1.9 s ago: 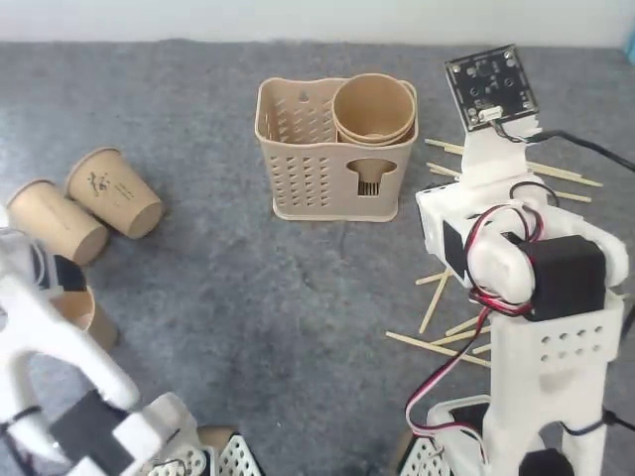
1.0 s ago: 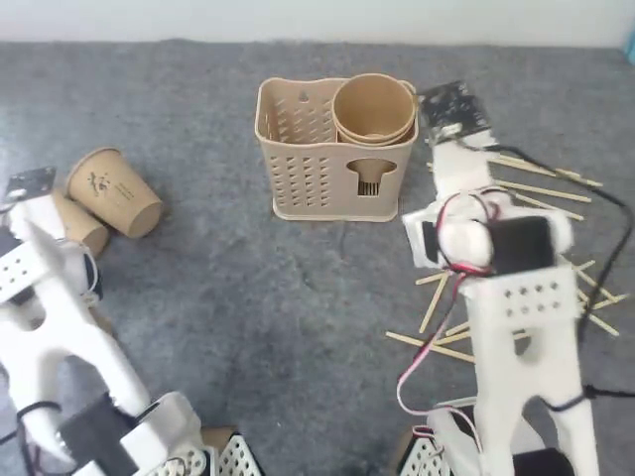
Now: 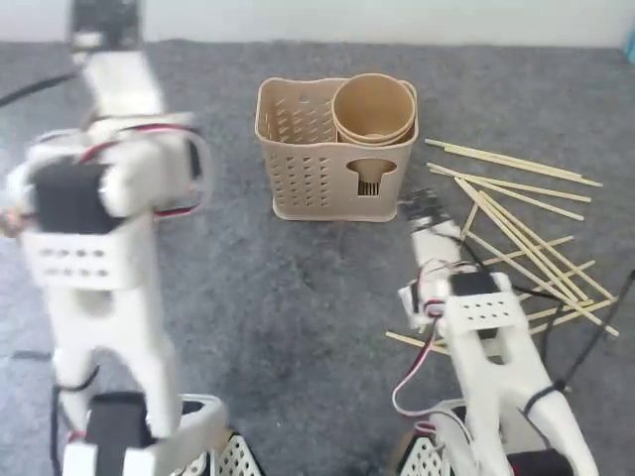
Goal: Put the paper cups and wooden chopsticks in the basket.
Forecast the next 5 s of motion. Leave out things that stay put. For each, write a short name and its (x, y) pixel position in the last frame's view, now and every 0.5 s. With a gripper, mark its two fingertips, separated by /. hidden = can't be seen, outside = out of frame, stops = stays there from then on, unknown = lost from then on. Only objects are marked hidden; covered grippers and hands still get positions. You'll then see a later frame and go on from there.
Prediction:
brown paper cup: (117, 139) (247, 74) (337, 38) (355, 79) (369, 101) (373, 109) stops
brown paper cup: (56, 222) (56, 222) (56, 222) (56, 222) (56, 222) (56, 222) (56, 222) (68, 233) (90, 250) (131, 272) (184, 298)
brown paper cup with print: hidden hidden (115, 192) (115, 192) (115, 192) (115, 192) (115, 192) (117, 194) (122, 199) stops
left gripper: (159, 134)/(147, 131) (291, 64)/(278, 64) (385, 32)/(373, 32) (399, 91)/(387, 85) (389, 81)/(355, 71) (179, 93)/(143, 95) outside (36, 210)/(20, 218) (52, 220)/(38, 229) (93, 247)/(79, 255) (141, 283)/(127, 285)
right gripper: (429, 307)/(440, 304) (468, 294)/(480, 294) (492, 286)/(504, 288) (492, 286)/(504, 288) (488, 287)/(500, 288) (486, 289)/(497, 290) (482, 290)/(494, 291) stops

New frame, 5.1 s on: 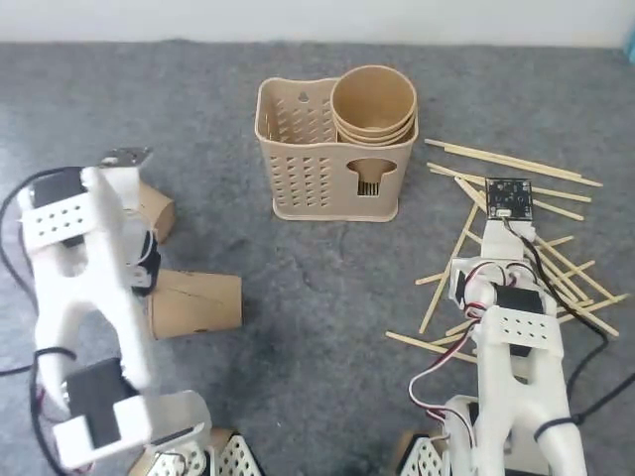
brown paper cup: (195, 303) (204, 306) (215, 302) (251, 307) (272, 297) (272, 297) (273, 287) (275, 260) (293, 149) (348, 58) (361, 45)
left gripper: (151, 290)/(137, 292) (156, 308)/(141, 309) (175, 296)/(161, 297) (238, 302)/(226, 300) (266, 299)/(254, 296) (256, 296)/(233, 293) (250, 283)/(224, 282) (248, 258)/(234, 257) (251, 138)/(236, 142) (309, 44)/(295, 47) (335, 32)/(322, 34)

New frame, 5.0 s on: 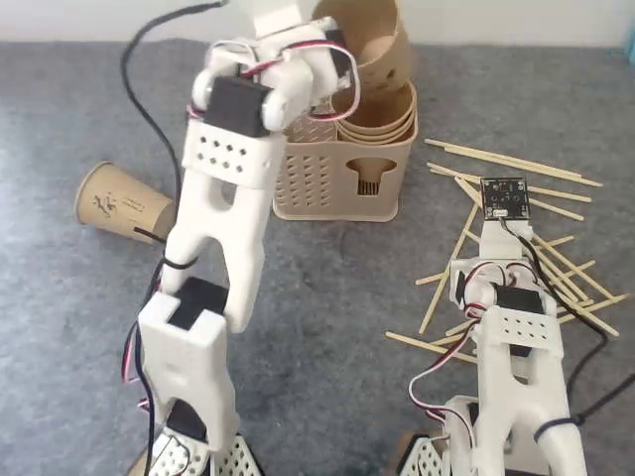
brown paper cup: (361, 45) (346, 55) (364, 59) (379, 72) (375, 92) (373, 104) stops
brown paper cup with print: (124, 202) (124, 202) (124, 202) hidden hidden (124, 202) (124, 202) (142, 209) (157, 220) (170, 231) (180, 240)
left gripper: (335, 32)/(322, 34) (318, 40)/(304, 39) (335, 42)/(321, 40) (324, 32)/(298, 33) (279, 17)/(233, 21) (146, 45)/(94, 52) (87, 157)/(61, 162) (111, 184)/(96, 189) (134, 190)/(119, 195) (154, 197)/(139, 201) (166, 207)/(147, 211)

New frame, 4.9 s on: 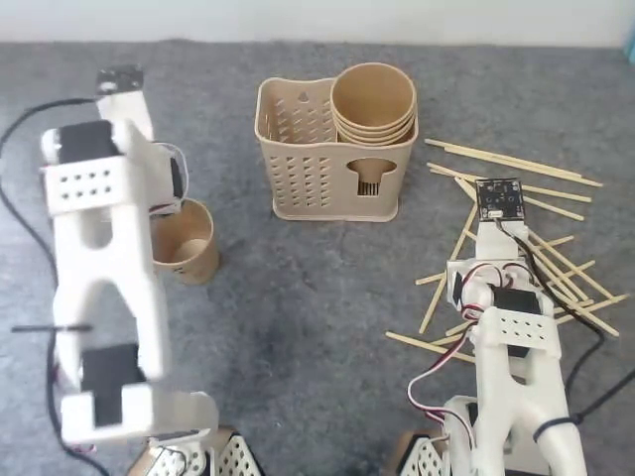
brown paper cup with print: (181, 240) (180, 240) (184, 239) (187, 206) (229, 94) (310, 63) (368, 70) (375, 87) (374, 90) stops
left gripper: (171, 202)/(155, 206) (149, 224)/(114, 228) (160, 226)/(144, 230) (161, 201)/(147, 205) (186, 104)/(172, 109) (270, 56)/(257, 58) (334, 52)/(320, 50) (315, 96)/(293, 99) (249, 154)/(207, 169) (183, 211)/(121, 238) (192, 224)/(135, 248)
right gripper: (475, 291)/(487, 292) (475, 291)/(487, 292) (475, 291)/(487, 292) (475, 291)/(487, 292) (475, 291)/(487, 292) (475, 291)/(487, 292) (475, 291)/(487, 292) (485, 287)/(499, 286) (508, 280)/(528, 273) (532, 272)/(558, 260) (528, 260)/(554, 245)

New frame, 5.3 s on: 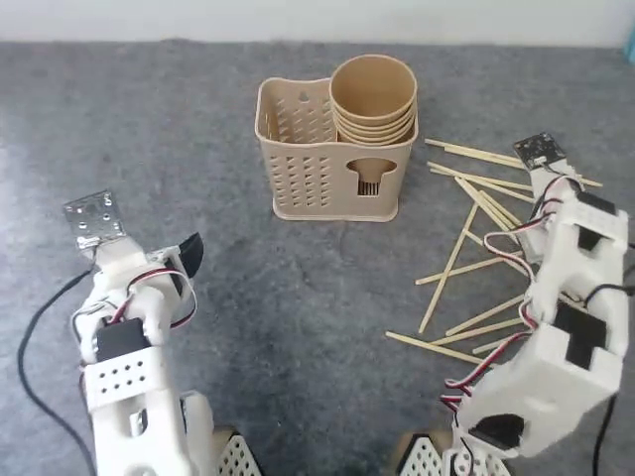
wooden chopstick: (523, 239) (518, 232) (527, 226) (530, 149) (446, 78) (349, 33) (302, 29) (303, 89) (315, 124) (317, 129) (317, 129)
wooden chopstick: (547, 246) (540, 249) (542, 243) (545, 174) (454, 105) (353, 54) (305, 49) (307, 113) (317, 149) (319, 154) (319, 154)
wooden chopstick: (516, 240) (503, 241) (496, 246) stops
wooden chopstick: (542, 283) (532, 290) (523, 302) stops
right gripper: (526, 253)/(552, 236) (520, 244)/(534, 234) (528, 234)/(537, 228) (534, 175)/(546, 170) (437, 98)/(457, 94) (334, 24)/(355, 21) (286, 7)/(305, 4) (283, 16)/(309, 9) (328, 88)/(348, 81) (444, 204)/(460, 200) (491, 233)/(509, 227)

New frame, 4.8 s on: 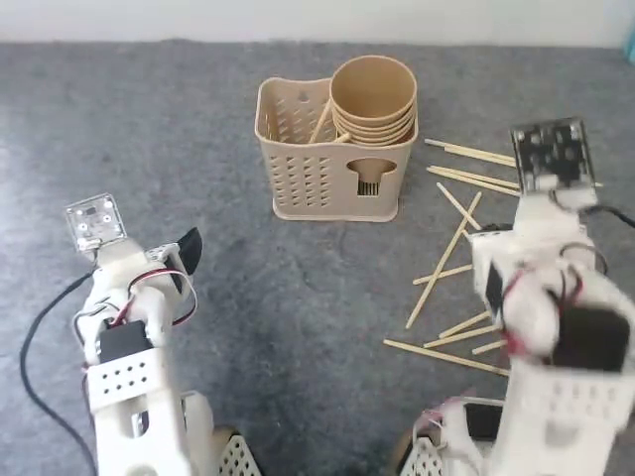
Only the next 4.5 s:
wooden chopstick: (496, 246) (496, 246) (496, 246) (490, 248) (504, 227) (506, 186) (490, 112) (447, 56) (365, 27) (319, 65)
wooden chopstick: (523, 302) (523, 302) (523, 302) (521, 301) (530, 297) (520, 256) (479, 163) (426, 91) (354, 51) (320, 81)
right gripper: (484, 230)/(498, 226) (502, 238)/(526, 228) (480, 248)/(508, 236) (478, 254)/(498, 242) (500, 241)/(514, 234) (507, 196)/(518, 194) (491, 102)/(507, 105) (450, 35)/(467, 40) (368, 10)/(384, 11) (319, 2)/(342, 1)

